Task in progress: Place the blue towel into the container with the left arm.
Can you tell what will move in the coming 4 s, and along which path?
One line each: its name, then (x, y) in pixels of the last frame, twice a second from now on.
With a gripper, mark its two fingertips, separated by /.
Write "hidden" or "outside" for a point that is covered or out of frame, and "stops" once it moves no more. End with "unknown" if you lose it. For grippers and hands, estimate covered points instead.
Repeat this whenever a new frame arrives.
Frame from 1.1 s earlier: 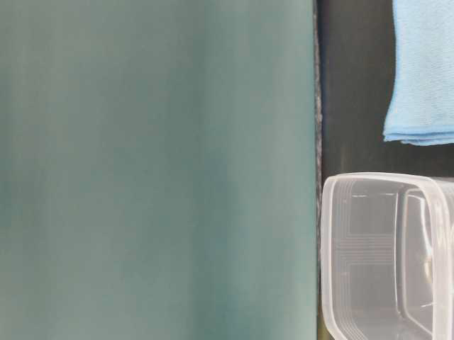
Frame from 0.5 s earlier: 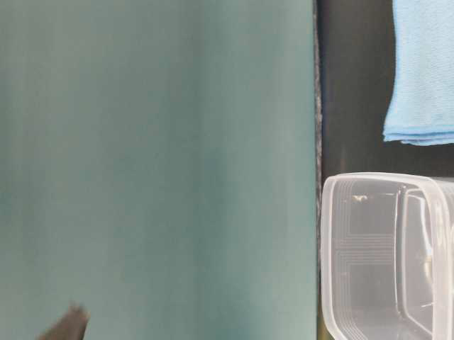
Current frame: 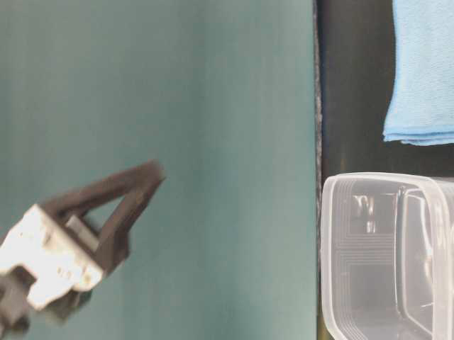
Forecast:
blue towel: (424, 72) (424, 72) (425, 72) (427, 72) (387, 121) (337, 182) (286, 244) (344, 257) (411, 259)
black robot gripper: (156, 163)/(163, 174) (322, 91)/(324, 91) (453, 36)/(452, 27) (453, 40)/(453, 32) (400, 106)/(399, 99) (334, 187)/(330, 180) (267, 269)/(261, 262) (248, 288)/(241, 276) (241, 293)/(233, 275)

